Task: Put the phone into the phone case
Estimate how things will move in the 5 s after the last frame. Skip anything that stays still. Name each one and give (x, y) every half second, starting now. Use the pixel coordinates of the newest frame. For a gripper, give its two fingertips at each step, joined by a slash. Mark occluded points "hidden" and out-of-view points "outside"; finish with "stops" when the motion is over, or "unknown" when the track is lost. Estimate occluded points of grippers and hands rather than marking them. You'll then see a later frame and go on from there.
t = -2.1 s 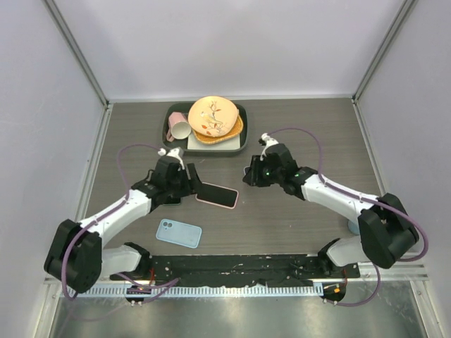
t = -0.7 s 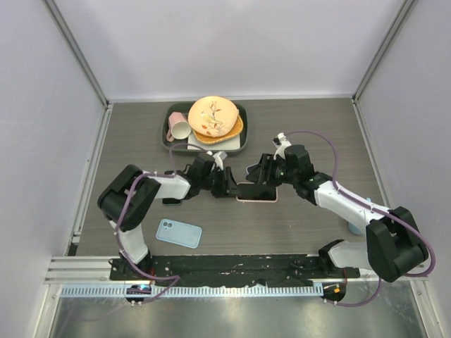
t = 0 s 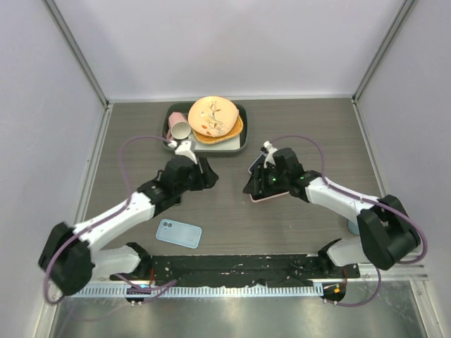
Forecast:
light blue phone case: (179, 233) (179, 233) (186, 227) (202, 214) (217, 205) (223, 206) stops
bare black phone: (172, 187) (172, 187) (172, 187) (172, 187) (172, 187) (172, 187) (177, 186) (198, 181) (205, 180) (204, 180) (199, 182)
robot's left gripper: (204, 177)/(217, 176) (168, 168)/(185, 165) (163, 173)/(181, 168) (169, 179)/(187, 175) (173, 186)/(191, 182) (163, 193)/(179, 184) (162, 191)/(175, 182) (189, 180)/(202, 175) (185, 172)/(198, 168) (187, 176)/(199, 171) (193, 174)/(204, 171)
robot's right gripper: (244, 191)/(253, 190) (204, 227)/(212, 221) (198, 235)/(199, 234) (217, 217)/(217, 217) (240, 204)/(241, 203) (241, 199)/(250, 193) (235, 196)/(245, 189) (237, 191)/(247, 185) (229, 185)/(238, 182) (205, 193)/(211, 191) (184, 201)/(190, 199)

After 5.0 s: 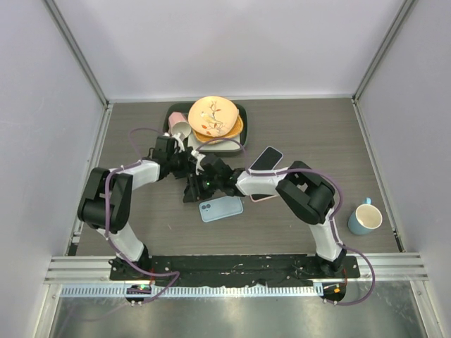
bare black phone: (199, 182) (202, 184) (204, 183) (206, 182) (205, 183) (201, 182) (199, 185) (197, 185) (194, 181) (191, 178) (194, 174)
robot's left gripper: (193, 174)/(204, 171) (178, 172)/(192, 167) (182, 205)/(192, 196) (195, 197)/(201, 188) (186, 193)/(195, 183) (180, 183)/(192, 174) (173, 193)/(186, 184) (180, 187)/(190, 179) (192, 191)/(198, 186) (193, 187)/(194, 186) (193, 176)/(194, 176)
robot's right gripper: (184, 201)/(190, 199) (204, 167)/(211, 166) (209, 170)/(218, 168) (206, 165)/(214, 164) (215, 173)/(222, 173) (214, 181)/(220, 182) (210, 181)/(219, 181) (212, 182)/(219, 182) (210, 184)/(214, 184) (209, 185)/(216, 185) (223, 164)/(231, 164)

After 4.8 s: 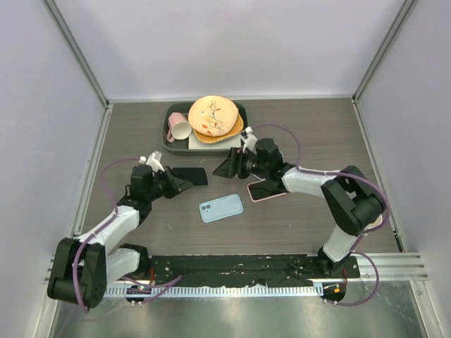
light blue phone case: (221, 208) (221, 208) (221, 208) (221, 208) (221, 208) (221, 208) (222, 207) (223, 200) (223, 194) stops
bare black phone: (190, 177) (199, 170) (206, 164) (207, 165) (217, 163) (239, 156) (247, 158) (248, 159) (248, 161) (246, 162) (237, 168)
robot's left gripper: (191, 184)/(192, 183) (201, 172)/(201, 172) (206, 172)/(207, 172) (206, 172)/(208, 172) (194, 178)/(203, 175) (195, 197)/(206, 196) (196, 208)/(203, 208) (205, 196)/(205, 196) (200, 189)/(203, 189) (192, 184)/(208, 186) (184, 187)/(198, 183)
robot's right gripper: (214, 172)/(224, 172) (221, 164)/(224, 164) (217, 165)/(218, 165) (219, 164)/(219, 164) (220, 167)/(221, 167) (252, 155)/(253, 155) (255, 159)/(256, 159) (256, 160)/(258, 160) (256, 161)/(257, 161) (255, 162)/(256, 162) (250, 164)/(251, 164)

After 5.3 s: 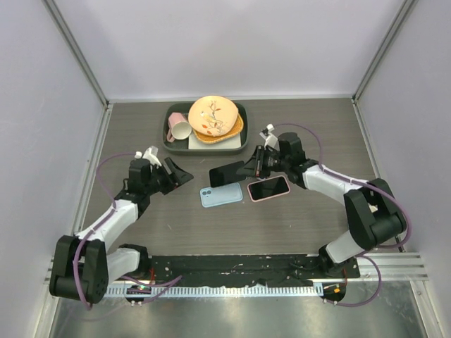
bare black phone: (228, 174) (222, 179) (223, 187) (222, 191) (219, 192) stops
robot's left gripper: (182, 182)/(192, 176) (187, 179)/(196, 173) (188, 180)/(197, 174) (189, 181)/(198, 175) (199, 192)/(207, 186) (207, 189)/(215, 185) (204, 191)/(213, 187) (211, 190)/(220, 188) (215, 188)/(222, 186) stops
robot's right gripper: (238, 172)/(239, 172) (232, 176)/(232, 177) (232, 185)/(233, 186) (232, 190)/(233, 190) (230, 190)/(231, 190) (229, 190)/(230, 191) (230, 191)/(231, 191) (229, 192)/(234, 193) (225, 193)/(236, 192) (225, 193)/(238, 190) (232, 192)/(245, 187)

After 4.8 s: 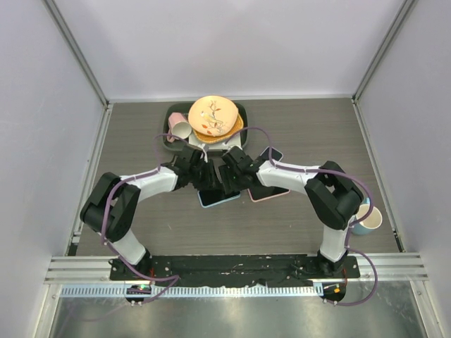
robot's left gripper: (215, 188)/(221, 187) (215, 188)/(221, 187) (215, 188)/(221, 187) (215, 188)/(221, 187) (215, 189)/(221, 188) (218, 189)/(224, 189) (224, 189)/(225, 189) (225, 190)/(225, 190) (201, 201)/(214, 200) (194, 201)/(207, 198) (199, 193)/(210, 189)
robot's right gripper: (228, 190)/(241, 187) (241, 195)/(253, 192) (238, 193)/(243, 194) (237, 192)/(241, 192) (236, 193)/(241, 192) (235, 194)/(242, 193) (234, 194)/(241, 193) (233, 195)/(241, 193) (231, 192)/(241, 190) (235, 192)/(245, 191) (234, 194)/(240, 193)

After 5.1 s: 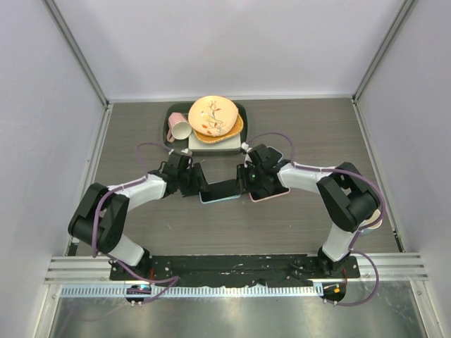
light blue phone case: (219, 192) (210, 196) (207, 198) stops
bare black phone: (219, 190) (210, 195) (207, 197) stops
robot's left gripper: (199, 192)/(210, 189) (188, 189)/(200, 187) (183, 186)/(195, 184) (200, 195)/(210, 194) (206, 195)/(216, 195) (211, 194)/(220, 194) (219, 190)/(227, 190) (211, 198)/(220, 197) (201, 200)/(212, 199) stops
robot's right gripper: (234, 194)/(240, 193) (222, 208)/(228, 207) (224, 207)/(232, 206) (225, 210)/(229, 210) (221, 210)/(226, 210) (223, 210)/(226, 210) (223, 212)/(226, 212) (223, 213)/(226, 213) (222, 212)/(226, 213) (217, 206)/(226, 207) (224, 187)/(232, 188)

